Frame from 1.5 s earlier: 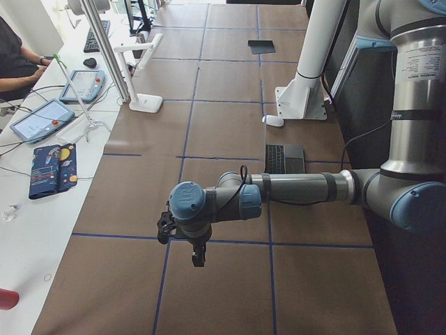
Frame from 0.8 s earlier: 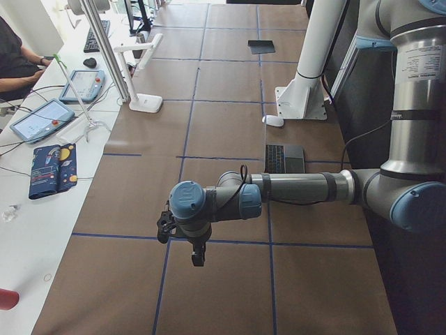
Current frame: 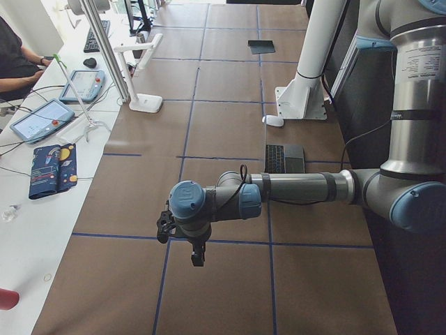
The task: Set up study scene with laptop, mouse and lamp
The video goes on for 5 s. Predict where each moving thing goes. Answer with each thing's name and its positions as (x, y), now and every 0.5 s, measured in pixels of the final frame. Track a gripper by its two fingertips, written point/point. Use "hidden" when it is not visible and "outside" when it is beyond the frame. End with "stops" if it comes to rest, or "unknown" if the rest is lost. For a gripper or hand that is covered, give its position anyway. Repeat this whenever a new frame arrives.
robot's left gripper: (202, 259)/(204, 232) (199, 249)/(200, 222) (207, 221)/(204, 196) (228, 190)/(220, 168) (242, 165)/(229, 148) (256, 146)/(240, 132) (260, 141)/(241, 132) (263, 141)/(243, 135) (267, 142)/(247, 138) (272, 141)/(251, 138) (276, 141)/(255, 139)

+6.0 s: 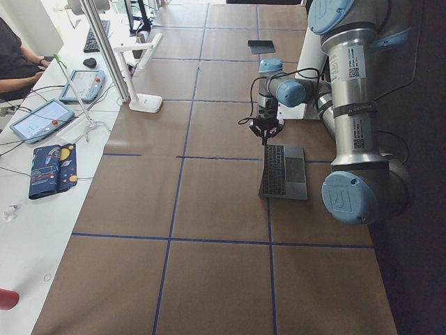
grey open laptop: (281, 169) (279, 170) (247, 163) (220, 154) (203, 136) (201, 124) (206, 114) (211, 104) stops
robot's left gripper: (266, 145)/(263, 144) (262, 141)/(260, 141) (235, 134)/(234, 134) (201, 124)/(200, 124) (184, 105)/(183, 105) (187, 90)/(186, 90) (195, 81)/(194, 80) (198, 76)/(197, 76) (199, 76)/(199, 76) (199, 77)/(198, 77) (195, 80)/(195, 80)

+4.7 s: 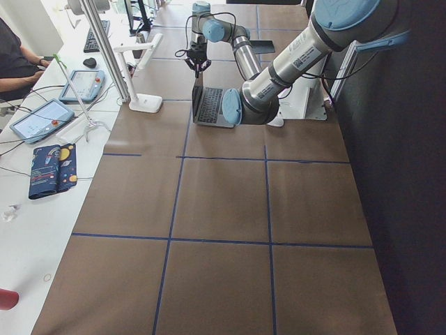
robot's left gripper: (198, 78)/(197, 78) (194, 80)/(193, 80) (195, 80)/(190, 79) (202, 75)/(185, 72) (211, 75)/(194, 70) (228, 88)/(213, 78) (236, 98)/(224, 86) (239, 100)/(229, 88) (244, 100)/(235, 88) (246, 100)/(238, 88) (247, 101)/(239, 89)
robot's right gripper: outside outside outside outside outside outside (224, 13)/(227, 8) (240, 31)/(241, 25) (252, 41)/(253, 35) (258, 42)/(258, 35) (260, 43)/(260, 35)

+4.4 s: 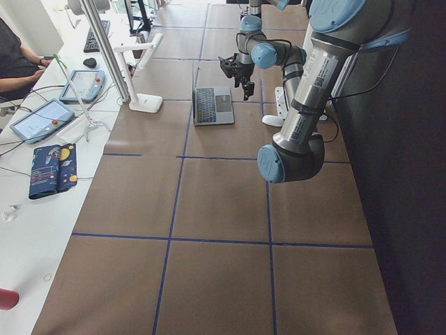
black mouse pad: hidden hidden hidden hidden hidden (243, 56) (236, 61) (225, 68) (216, 72) (213, 74) (211, 75)
robot's right gripper: (257, 42)/(257, 35) (259, 43)/(260, 35) (261, 44)/(261, 37) (261, 43)/(261, 41) (259, 43)/(259, 43) (248, 47)/(248, 47) (237, 55)/(237, 55) (226, 61)/(226, 61) (216, 65)/(216, 65) (212, 68)/(212, 68) (211, 65)/(212, 63)

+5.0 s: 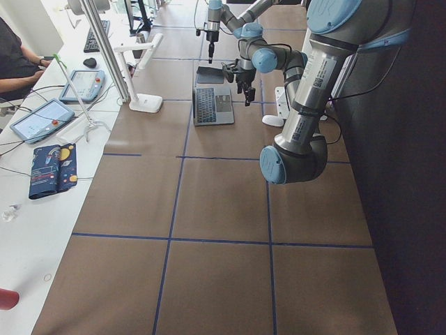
white computer mouse: (273, 121) (273, 121) (273, 121) (273, 121) (273, 121) (273, 121) (273, 121) (273, 121) (266, 114) (256, 104) (243, 90)
robot's left gripper: (247, 106)/(240, 94) (259, 113)/(255, 100) (273, 119)/(272, 106) (275, 122)/(275, 110) (274, 124)/(274, 112) (272, 124)/(272, 112) (272, 125)/(272, 114) (271, 125)/(271, 117) (270, 124)/(270, 116) (258, 113)/(257, 105) (242, 94)/(241, 86)
robot's right gripper: (211, 64)/(211, 62) (205, 48)/(207, 45) (202, 42)/(204, 37) (201, 31)/(201, 25) (202, 28)/(202, 21) stops

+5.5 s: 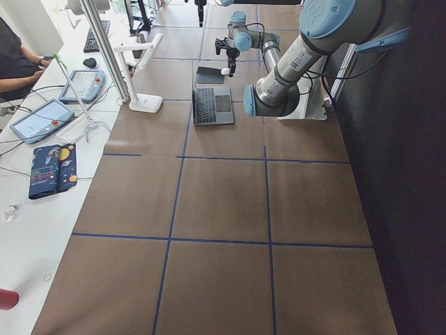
white computer mouse: (229, 71) (223, 70) (217, 69) (214, 70) (212, 70) (211, 73) stops
robot's left gripper: (231, 77)/(230, 70) (223, 72)/(222, 65) (218, 75)/(217, 68) (214, 75)/(213, 67) (212, 75)/(211, 66) (210, 74)/(209, 63) (212, 75)/(211, 64) (222, 89)/(222, 76) (224, 103)/(226, 89) (213, 131)/(219, 117) (202, 179)/(209, 160)
robot's right gripper: (202, 27)/(202, 21) (203, 27)/(202, 21) (203, 27)/(202, 21) (203, 27)/(202, 20) (203, 26)/(202, 20) (203, 26)/(203, 20) (204, 26)/(203, 20) (204, 25)/(203, 18) (208, 16)/(207, 9) (215, 8)/(213, 3) (220, 2)/outside

